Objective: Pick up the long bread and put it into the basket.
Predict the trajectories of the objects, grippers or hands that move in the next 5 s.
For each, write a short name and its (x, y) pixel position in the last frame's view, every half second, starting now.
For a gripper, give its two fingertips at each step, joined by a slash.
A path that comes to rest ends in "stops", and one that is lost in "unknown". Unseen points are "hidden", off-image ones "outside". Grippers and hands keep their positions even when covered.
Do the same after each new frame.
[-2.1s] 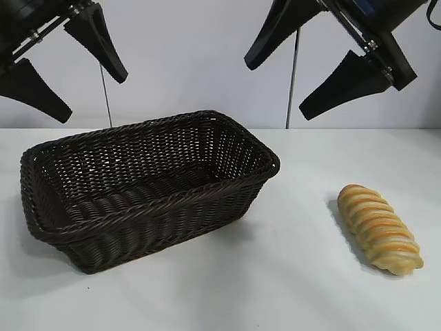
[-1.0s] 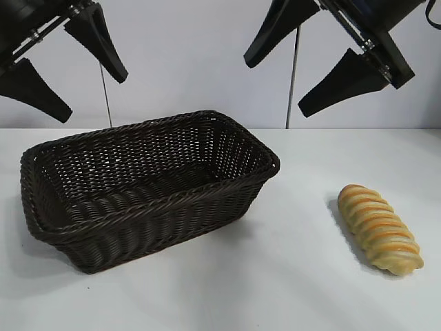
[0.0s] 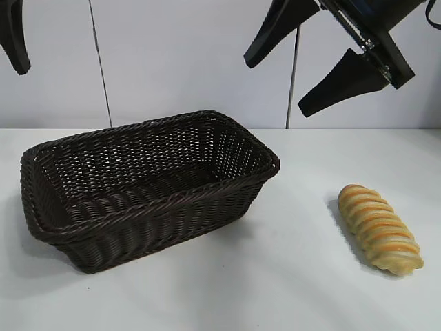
left gripper: (23, 72)/(0, 90) (38, 144)/(0, 161) (56, 172)/(3, 194) (69, 205)/(16, 228) (51, 209)/(35, 217) (58, 193)/(42, 201) (64, 178)/(49, 186) (70, 169)/(32, 183) (76, 161)/(9, 182) outside outside

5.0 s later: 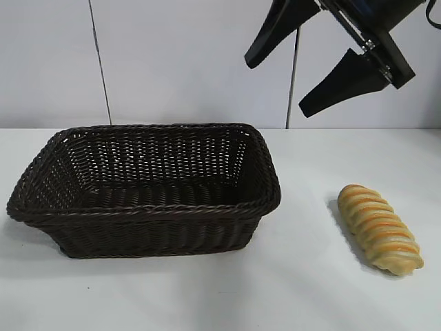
long ridged bread: (379, 230) (379, 230) (379, 230) (379, 230) (379, 230) (379, 230) (379, 230) (379, 230) (380, 229) (386, 220) (396, 136)
right gripper: (249, 64)/(303, 112) (255, 73)/(311, 117) (256, 74)/(311, 117) (258, 74)/(314, 117) (295, 75)/(356, 106) (333, 75)/(399, 94) (361, 94)/(430, 102) (361, 170)/(426, 172) (353, 223)/(414, 222) (353, 225)/(403, 220) (383, 144)/(404, 136)

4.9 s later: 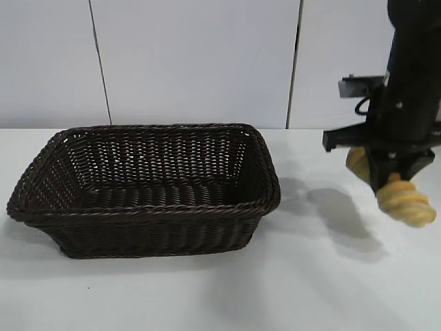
long ridged bread: (390, 187) (374, 41) (258, 42) (166, 89) (159, 140) (160, 188) (155, 193) stops
right gripper: (378, 195)/(398, 188) (361, 50)/(382, 41) (245, 52)/(269, 41) (152, 94)/(184, 83) (141, 138)/(189, 128) (134, 155)/(193, 146) outside outside outside outside outside

